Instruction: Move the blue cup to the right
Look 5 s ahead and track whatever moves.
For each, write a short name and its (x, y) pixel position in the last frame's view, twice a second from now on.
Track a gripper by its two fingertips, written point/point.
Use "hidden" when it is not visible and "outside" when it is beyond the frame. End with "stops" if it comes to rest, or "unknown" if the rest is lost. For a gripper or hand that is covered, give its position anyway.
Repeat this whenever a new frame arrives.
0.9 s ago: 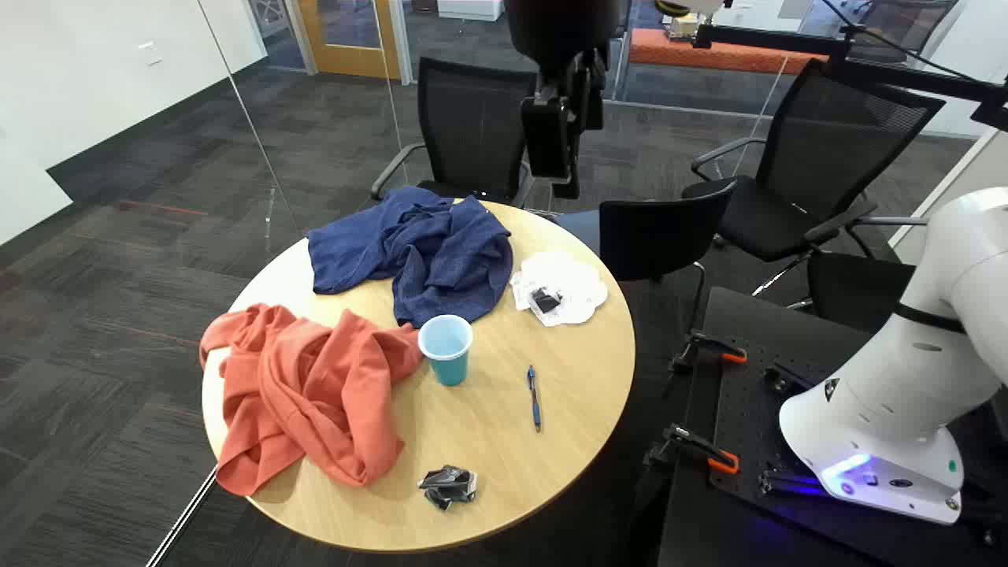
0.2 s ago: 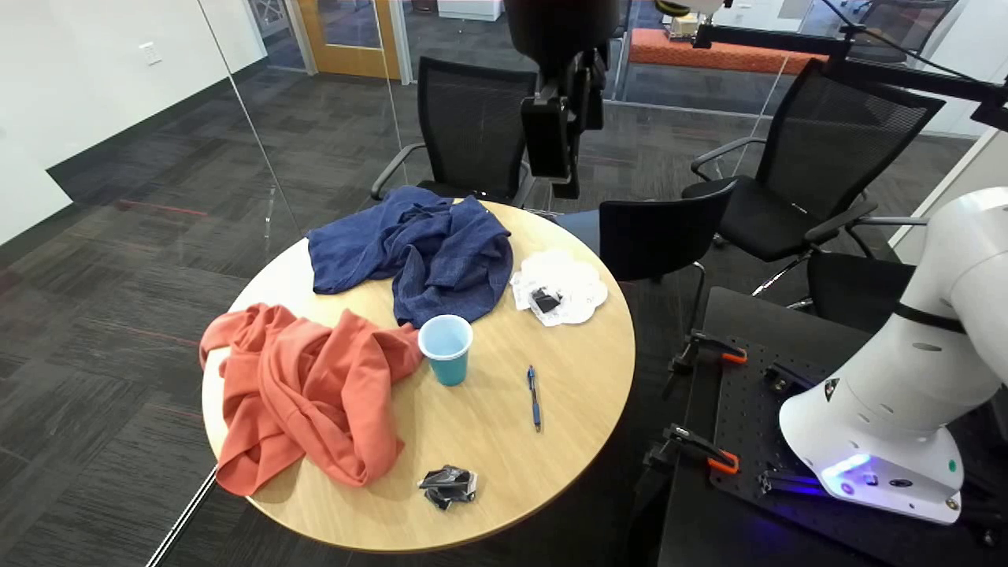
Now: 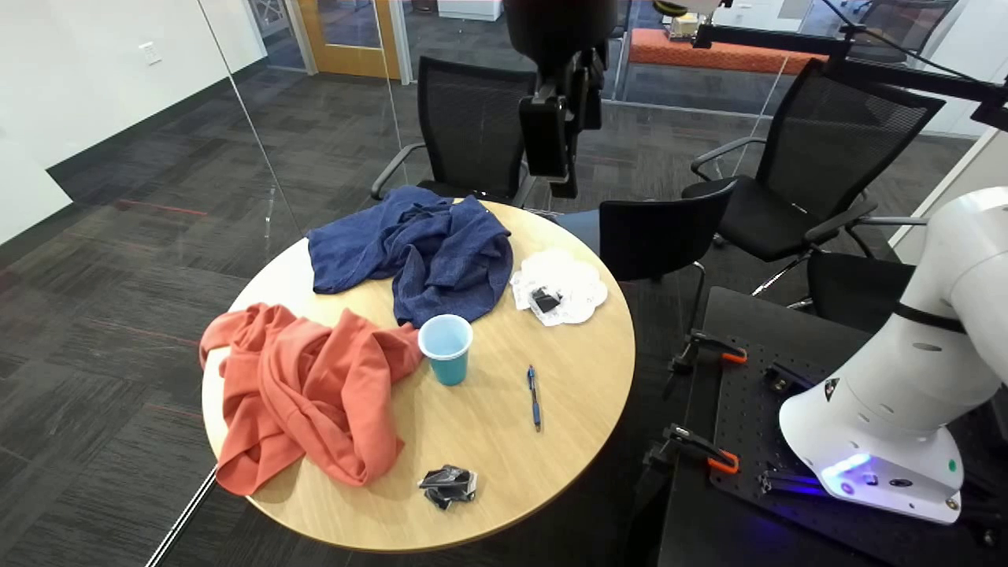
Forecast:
gripper: (584, 130)/(562, 192) (545, 135)/(513, 185) (505, 187)/(462, 226) (501, 223)/(458, 260) (496, 228)/(452, 263) (479, 268)/(435, 294) (481, 289)/(439, 313) (486, 307)/(446, 329) (492, 320)/(452, 340) (483, 333)/(456, 346) (464, 339)/(461, 340)

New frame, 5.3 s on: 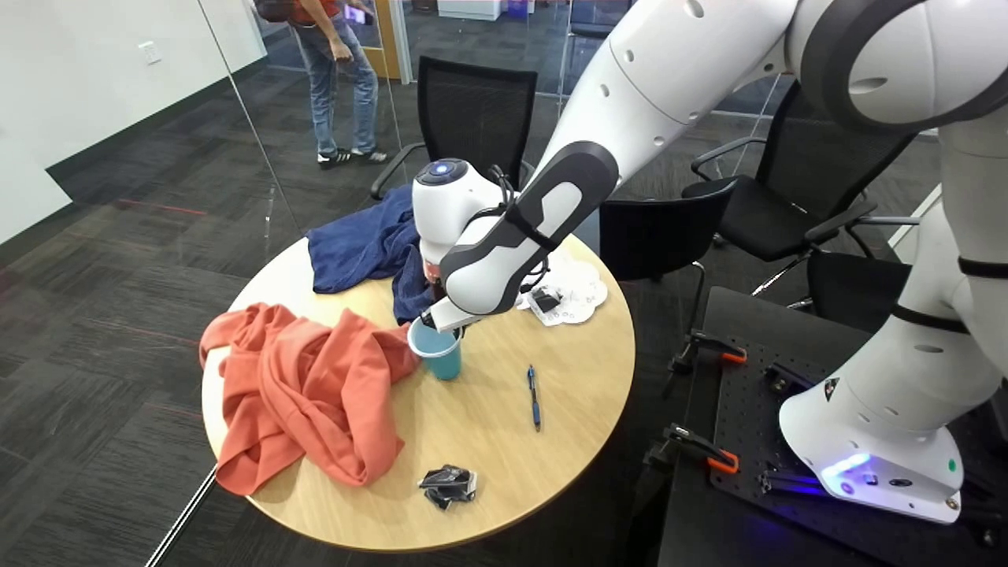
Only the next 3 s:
blue plastic cup: (436, 345) (460, 334) (485, 322) (505, 312) (509, 306) stops
gripper: (459, 334)/(457, 335) (478, 313)/(475, 313) (513, 315)/(510, 315) (528, 311)/(526, 310) (533, 307)/(528, 306) (545, 300)/(517, 289) (560, 278)/(519, 261)

